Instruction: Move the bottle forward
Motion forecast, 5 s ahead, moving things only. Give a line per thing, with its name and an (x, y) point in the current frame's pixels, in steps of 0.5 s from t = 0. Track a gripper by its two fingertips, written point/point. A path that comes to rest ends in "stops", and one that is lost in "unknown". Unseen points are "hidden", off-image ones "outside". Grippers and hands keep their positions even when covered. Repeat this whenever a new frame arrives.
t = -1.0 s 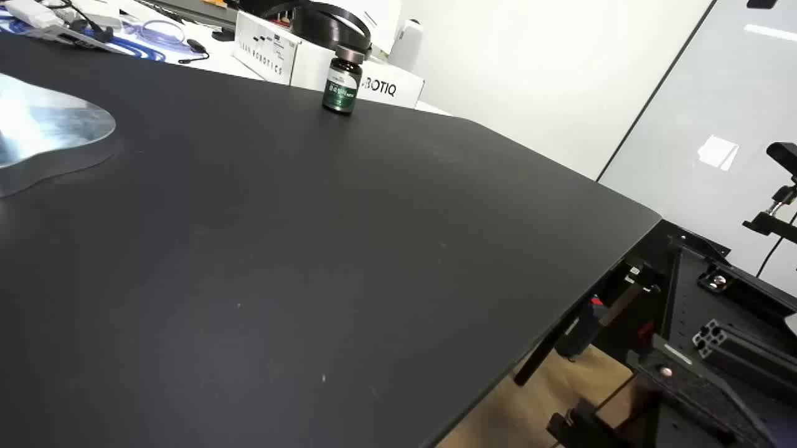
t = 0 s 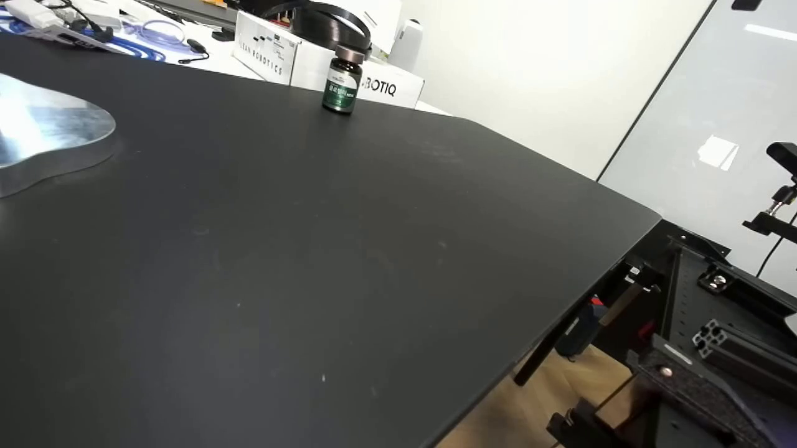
black robot gripper: (743, 10)/(748, 5) outside outside outside outside (426, 0)/(451, 3) (428, 0)/(452, 2) (414, 0)/(437, 3) (386, 14)/(408, 17) (360, 29)/(381, 33) (349, 35)/(369, 40)

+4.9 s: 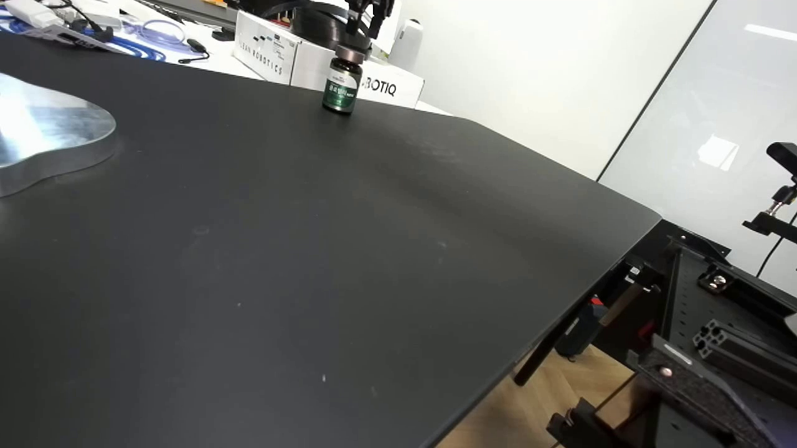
dark bottle with green label: (344, 81) (344, 81) (343, 79) (345, 62) (366, 43) (403, 62) (446, 103) (491, 140) (523, 161) stops
black robot gripper: (350, 32)/(371, 37) (346, 43)/(365, 48) (342, 51)/(359, 53) (344, 37)/(359, 37) (366, 18)/(380, 19) (404, 36)/(417, 36) (449, 78)/(459, 76) (499, 116)/(505, 111) (541, 123)/(545, 117) (560, 79)/(564, 73) (572, 45)/(574, 40)

